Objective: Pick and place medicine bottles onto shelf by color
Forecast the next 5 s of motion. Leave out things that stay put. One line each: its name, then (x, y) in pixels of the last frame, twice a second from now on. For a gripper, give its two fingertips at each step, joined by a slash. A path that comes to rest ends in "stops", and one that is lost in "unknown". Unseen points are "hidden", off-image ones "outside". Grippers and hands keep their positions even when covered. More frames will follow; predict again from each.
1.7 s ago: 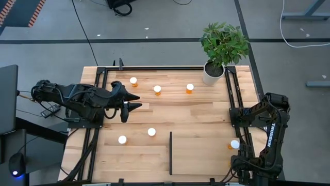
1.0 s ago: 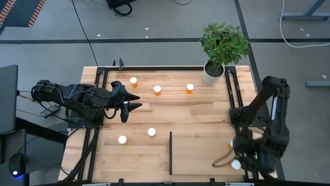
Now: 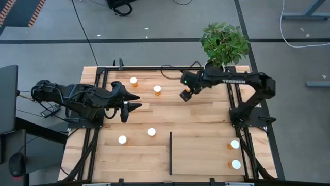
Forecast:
orange medicine bottle with white cap: (190, 89) (190, 89) (190, 89) (190, 89) (190, 89) (190, 89) (190, 91) (196, 104) (206, 122) (211, 131) (216, 140)
robot's right gripper: (185, 95)/(193, 89) (184, 92)/(193, 87) (185, 91)/(194, 86) (186, 88)/(196, 83) (185, 91)/(194, 87) (185, 91)/(193, 87) (187, 91)/(192, 88) (195, 105)/(199, 99) (210, 132)/(211, 124) (222, 147)/(223, 139) (222, 149)/(223, 140)

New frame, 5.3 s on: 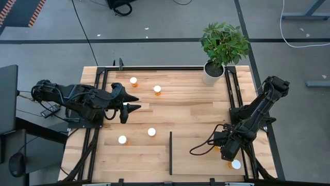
robot's left gripper: (139, 100)/(141, 106) (139, 99)/(141, 106) (140, 101)/(142, 111) (149, 123)/(149, 137) (149, 127)/(149, 141) (151, 127)/(151, 139) (152, 128)/(152, 140) (153, 130)/(153, 138) (154, 127)/(154, 135) (158, 122)/(158, 127) (157, 124)/(157, 137)

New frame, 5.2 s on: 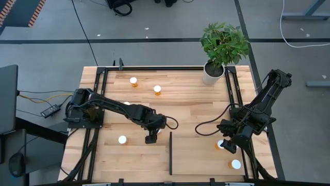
orange medicine bottle with white cap: (157, 131) hidden hidden hidden hidden hidden hidden hidden hidden (182, 121) (185, 129)
robot's left gripper: (155, 124)/(155, 137) (160, 123)/(160, 136) (159, 125)/(159, 136) (159, 127)/(159, 134) (158, 127)/(159, 136) (158, 126)/(157, 136) (157, 127)/(157, 136) (158, 127)/(158, 134) (164, 115)/(164, 122) (177, 112)/(176, 120) (185, 125)/(184, 134)
robot's right gripper: (221, 146)/(223, 136) (220, 145)/(223, 136) (220, 145)/(223, 136) (220, 145)/(223, 136) (220, 145)/(223, 136) (220, 145)/(223, 136) (220, 145)/(223, 136) (220, 145)/(223, 136) (220, 145)/(223, 135) (224, 144)/(227, 134) (226, 138)/(228, 130)

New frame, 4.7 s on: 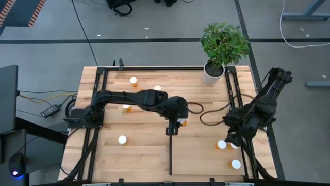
orange medicine bottle with white cap: (182, 121) (186, 135) hidden hidden hidden hidden hidden hidden hidden (181, 144) (181, 144)
robot's left gripper: (182, 117)/(181, 125) (186, 131)/(186, 139) (186, 139)/(186, 147) (183, 140)/(182, 148) (183, 140)/(182, 149) (183, 140)/(182, 149) (183, 140)/(182, 149) (184, 138)/(183, 148) (189, 133)/(188, 145) (192, 113)/(194, 124) (174, 106)/(174, 106)
robot's right gripper: (225, 141)/(228, 133) (226, 138)/(228, 129) (229, 135)/(227, 125) (227, 137)/(225, 126) (226, 140)/(224, 129) (226, 140)/(224, 129) (226, 139)/(224, 128) (226, 139)/(224, 128) (226, 139)/(224, 128) (224, 139)/(223, 128) (202, 137)/(202, 133)

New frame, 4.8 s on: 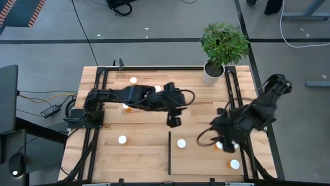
robot's left gripper: (184, 102)/(185, 108) (165, 110)/(165, 110) (146, 109)/(146, 109) (138, 114)/(138, 114) (139, 114)/(139, 114) (140, 114)/(140, 114) stops
robot's right gripper: (210, 139)/(209, 130) (191, 140)/(191, 140) (183, 144)/(183, 144) (184, 143)/(184, 143) (184, 144)/(184, 144) (183, 145)/(183, 145) (182, 142)/(182, 142) (181, 142)/(181, 142) (181, 144)/(181, 144) stops

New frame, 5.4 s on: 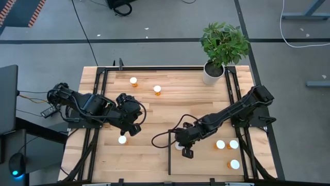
robot's left gripper: (142, 113)/(142, 113) (141, 113)/(141, 113) (130, 120)/(130, 120) (123, 129)/(124, 136) (119, 133)/(124, 144) (119, 134)/(125, 144) (121, 135)/(127, 144) (122, 136)/(126, 143) (127, 133)/(130, 139) (138, 123)/(141, 129) (156, 115)/(158, 122)
robot's right gripper: (179, 144)/(179, 144) (179, 144)/(179, 144) (186, 133)/(186, 133) (192, 118)/(192, 117) (193, 119)/(194, 114) (193, 120)/(194, 112) (193, 120)/(194, 112) (193, 119)/(194, 112) (193, 118)/(194, 111) (193, 118)/(194, 111) (194, 121)/(195, 114)

